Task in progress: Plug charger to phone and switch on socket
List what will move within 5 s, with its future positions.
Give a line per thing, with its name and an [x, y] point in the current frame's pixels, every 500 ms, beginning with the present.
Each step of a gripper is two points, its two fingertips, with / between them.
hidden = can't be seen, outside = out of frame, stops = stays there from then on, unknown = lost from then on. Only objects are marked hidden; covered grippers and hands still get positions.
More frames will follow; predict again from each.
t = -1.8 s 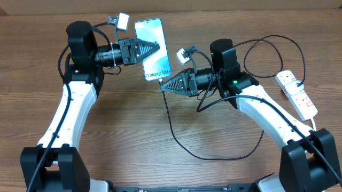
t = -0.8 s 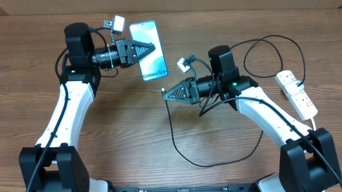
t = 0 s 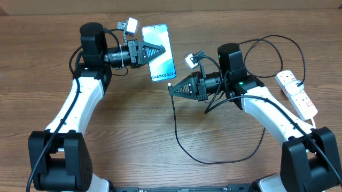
Galaxy smartphone: [159, 53] [159, 51] [159, 51] [159, 51] [160, 51] [160, 51] [161, 50] [162, 53] [163, 61] [161, 68] [161, 69]
black charger cable plug: [170, 89] [169, 86] [167, 86] [166, 86] [165, 85] [166, 85] [166, 84] [168, 85] [168, 92] [166, 97] [166, 97]
robot's left gripper: [163, 50]/[163, 50] [163, 48]/[163, 48] [164, 48]/[164, 48] [164, 48]/[164, 48] [164, 49]/[164, 49] [164, 49]/[164, 49] [165, 49]/[165, 49] [168, 50]/[168, 50] [166, 58]/[166, 58] [165, 67]/[165, 67] [166, 67]/[166, 67]
robot's right gripper: [171, 91]/[171, 91] [169, 88]/[170, 88] [169, 87]/[169, 87] [166, 88]/[166, 88] [166, 88]/[166, 88] [167, 86]/[167, 86] [167, 85]/[167, 85] [169, 88]/[168, 87] [174, 87]/[177, 84] [197, 85]/[217, 89] [194, 87]/[214, 89]

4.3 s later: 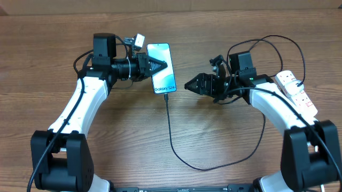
Galaxy smartphone: [161, 68] [161, 69] [160, 69] [156, 66] [156, 68] [156, 68] [157, 68] [157, 64] [161, 65] [160, 72] [164, 78]
black charger cable plug: [166, 97] [166, 97] [166, 97] [164, 94] [163, 95] [163, 96] [162, 95] [163, 92] [168, 94] [165, 99] [168, 105]
robot's left gripper: [165, 66]/[165, 66] [165, 67]/[165, 67] [163, 66]/[163, 66] [159, 64]/[159, 64] [159, 66]/[159, 66] [160, 68]/[160, 68] [160, 67]/[161, 67] [161, 66]/[161, 66] [167, 71]/[167, 70] [164, 75]/[164, 75] [166, 84]/[167, 84]
robot's right gripper: [188, 87]/[203, 90] [201, 82]/[223, 86] [173, 95]/[192, 89] [160, 107]/[172, 100] [161, 102]/[165, 100] [163, 99]/[164, 99] [162, 97]/[162, 97] [162, 93]/[162, 93] [162, 94]/[172, 91] [176, 85]/[196, 83] [237, 70]/[259, 80]

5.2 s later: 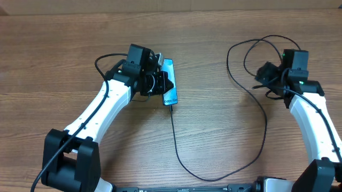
Galaxy smartphone: [168, 82] [170, 89] [177, 98] [176, 100] stops
black charger cable plug: [171, 108] [170, 115] [177, 122] stops
robot's left gripper: [170, 86]/[170, 86] [172, 94]/[173, 94] [180, 103]/[180, 103] [177, 104]/[181, 103] [176, 105]/[185, 101] [173, 106]/[187, 98] [162, 105]/[180, 99] [129, 94]/[153, 91] [71, 114]/[111, 112] [68, 125]/[107, 119] [11, 181]/[45, 150]
robot's right gripper: [260, 72]/[273, 80] [258, 74]/[274, 84] [252, 76]/[267, 86] [247, 74]/[265, 87] [239, 81]/[258, 95] [237, 81]/[255, 94] [237, 81]/[255, 95] [239, 82]/[258, 96] [250, 87]/[264, 97] [270, 101]/[270, 101] [282, 104]/[282, 104]

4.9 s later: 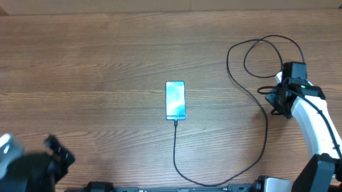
robot's left gripper: [18, 164]/[54, 136] outside/[38, 171] outside/[30, 189] outside outside stops
robot's right gripper: [278, 103]/[278, 103] [283, 103]/[283, 103] [297, 98]/[297, 98] [304, 94]/[304, 94] [309, 94]/[309, 94] [307, 91]/[307, 91] [305, 94]/[305, 94] [304, 92]/[304, 92] [301, 92]/[301, 92] [311, 78]/[311, 78] [307, 82]/[307, 82]

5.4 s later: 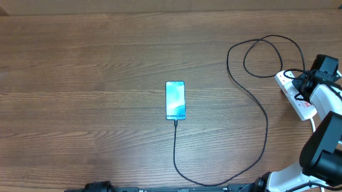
robot's right gripper: [306, 87]/[306, 87] [305, 91]/[305, 91] [302, 93]/[302, 93] [303, 92]/[303, 92] [307, 85]/[307, 85] [305, 92]/[305, 92] [305, 91]/[305, 91] [304, 91]/[304, 91] [301, 93]/[301, 93] [296, 101]/[296, 101] [269, 84]/[269, 84]

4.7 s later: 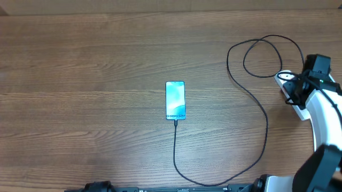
robot's right gripper: [295, 92]/[295, 92] [255, 82]/[255, 82] [243, 75]/[266, 89] [243, 76]/[266, 91] [247, 59]/[269, 74] [267, 90]/[286, 101] [264, 100]/[283, 104] [261, 102]/[280, 110] [252, 105]/[276, 108] stops

